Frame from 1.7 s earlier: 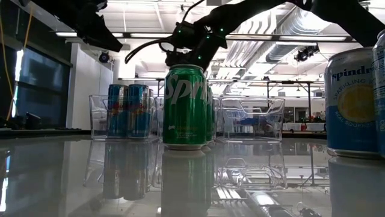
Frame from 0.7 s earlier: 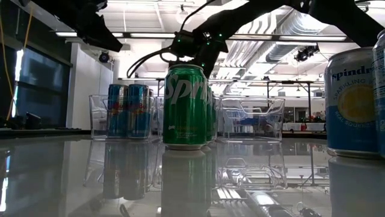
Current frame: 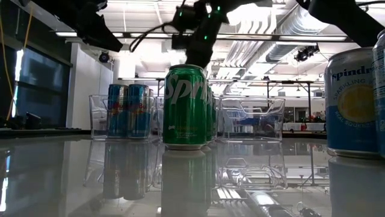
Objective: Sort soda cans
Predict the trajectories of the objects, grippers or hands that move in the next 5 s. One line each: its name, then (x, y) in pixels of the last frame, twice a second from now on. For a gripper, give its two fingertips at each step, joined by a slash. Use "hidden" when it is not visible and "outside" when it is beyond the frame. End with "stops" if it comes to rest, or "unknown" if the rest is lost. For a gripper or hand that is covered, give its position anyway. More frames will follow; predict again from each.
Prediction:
green Sprite can: (185, 107) (185, 107) (185, 107) (185, 107) (185, 101) (181, 68) (177, 35) hidden hidden hidden hidden
robot's left gripper: (120, 51)/(122, 48) (121, 49)/(122, 44) (136, 30)/(134, 19) (141, 31)/(140, 19) (141, 30)/(140, 17) (141, 30)/(140, 17) (140, 37)/(141, 25) (139, 38)/(141, 27) (139, 41)/(143, 31) stops
robot's right gripper: (189, 84)/(187, 86) (211, 58)/(204, 68) (211, 38)/(196, 53) (184, 62)/(172, 68) (187, 86)/(174, 88) (184, 77)/(174, 83) (178, 17)/(179, 23) (196, 74)/(201, 77) (198, 95)/(202, 97) (200, 101)/(204, 103) (201, 102)/(205, 104)

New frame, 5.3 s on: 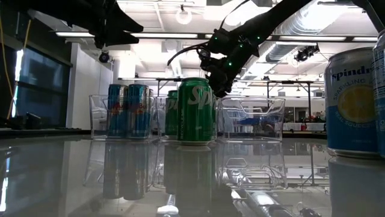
robot's right gripper: (201, 102)/(206, 105) (200, 94)/(205, 96) (193, 88)/(199, 92) (187, 96)/(192, 98) (186, 89)/(191, 91) (187, 98)/(191, 100) (190, 100)/(193, 102) (198, 98)/(200, 99) (200, 97)/(202, 99) (199, 95)/(202, 99) (201, 84)/(205, 87)

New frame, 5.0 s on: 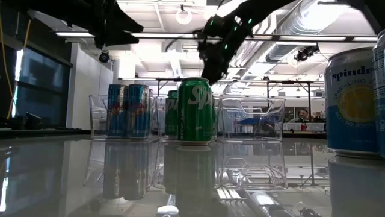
green Sprite can: (195, 112) (195, 112) (195, 112) (195, 112) (195, 112) (198, 112) (202, 112) (196, 111) (171, 115) (142, 126) (143, 126)
robot's left gripper: (139, 41)/(143, 31) (150, 26)/(152, 14) (177, 54)/(181, 44) (169, 82)/(175, 66) (177, 110)/(191, 101) (194, 90)/(210, 83) (202, 94)/(216, 89) (199, 88)/(211, 84) (182, 36)/(190, 26) (158, 50)/(159, 45) (102, 83)/(104, 78)
robot's right gripper: (201, 84)/(205, 87) (216, 41)/(220, 47) (242, 22)/(249, 28) (245, 26)/(250, 32) (245, 28)/(250, 33) (245, 28)/(250, 34) (245, 29)/(250, 34) (247, 35)/(252, 39) (250, 34)/(254, 37) (240, 19)/(237, 30) (160, 48)/(152, 54)

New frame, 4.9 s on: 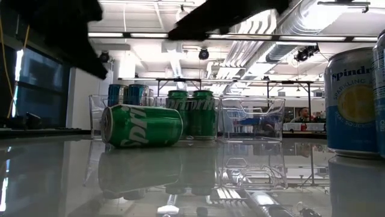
green Sprite can: (143, 126) (143, 126) (142, 126) (148, 126) (155, 127) (160, 127) (161, 127) (164, 127) (177, 101) (185, 77) (182, 78)
robot's left gripper: (106, 76)/(107, 72) (98, 99)/(102, 95) (97, 99)/(101, 96) (80, 106)/(84, 103) (89, 77)/(92, 72) (102, 88)/(104, 82) (105, 89)/(109, 85) (104, 90)/(108, 86) (103, 76)/(107, 70) (124, 56)/(127, 42) (153, 52)/(164, 37)
robot's right gripper: (178, 31)/(169, 40) (149, 112)/(138, 111) (151, 137)/(141, 138) (156, 124)/(153, 127) (166, 71)/(171, 82) (160, 51)/(161, 66) (154, 99)/(158, 104) (160, 146)/(163, 142) (164, 114)/(173, 113) (161, 77)/(173, 83) (157, 72)/(170, 78)

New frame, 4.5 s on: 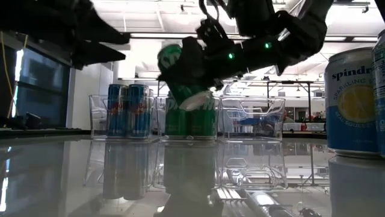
green Sprite can: (185, 77) (182, 78) (180, 79) (175, 84) (168, 95) (165, 99) (163, 98) (159, 96) (153, 97) (142, 104) (148, 105)
robot's left gripper: (124, 56)/(127, 42) (153, 52)/(164, 37) (167, 50)/(179, 32) (157, 61)/(167, 46) (154, 80)/(167, 71) (166, 89)/(180, 75) (171, 89)/(181, 77) (166, 78)/(173, 67) (162, 86)/(167, 78) (153, 94)/(158, 90) (154, 78)/(158, 71)
robot's right gripper: (161, 77)/(173, 83) (157, 72)/(170, 78) (159, 74)/(172, 80) (147, 91)/(162, 98) (142, 95)/(158, 101) (142, 96)/(157, 101) (143, 97)/(159, 102) (137, 94)/(151, 100) (129, 110)/(144, 114) (156, 139)/(168, 131) (232, 107)/(239, 99)

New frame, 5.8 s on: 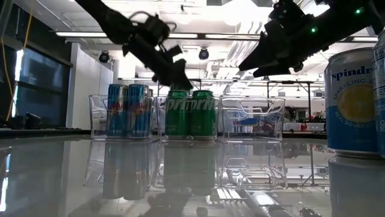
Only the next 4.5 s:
blue and white Spindrift can: (356, 103) (356, 103) (356, 103) (356, 103) (356, 103) (356, 103) (356, 103) (356, 103) (265, 37) (258, 73)
robot's left gripper: (183, 87)/(191, 86) (182, 99)/(192, 95) (183, 105)/(192, 100) (182, 92)/(190, 85) (178, 56)/(183, 48) (171, 65)/(178, 59) (173, 60)/(180, 54) (173, 60)/(180, 54) (169, 62)/(177, 59) (141, 68)/(149, 71)
robot's right gripper: (240, 69)/(252, 74) (240, 69)/(252, 75) (240, 69)/(252, 75) (240, 69)/(253, 74) (263, 11)/(263, 31) (326, 30)/(321, 49) (352, 56)/(352, 70) (356, 84)/(355, 92) (259, 12)/(263, 27) (256, 66)/(257, 70)

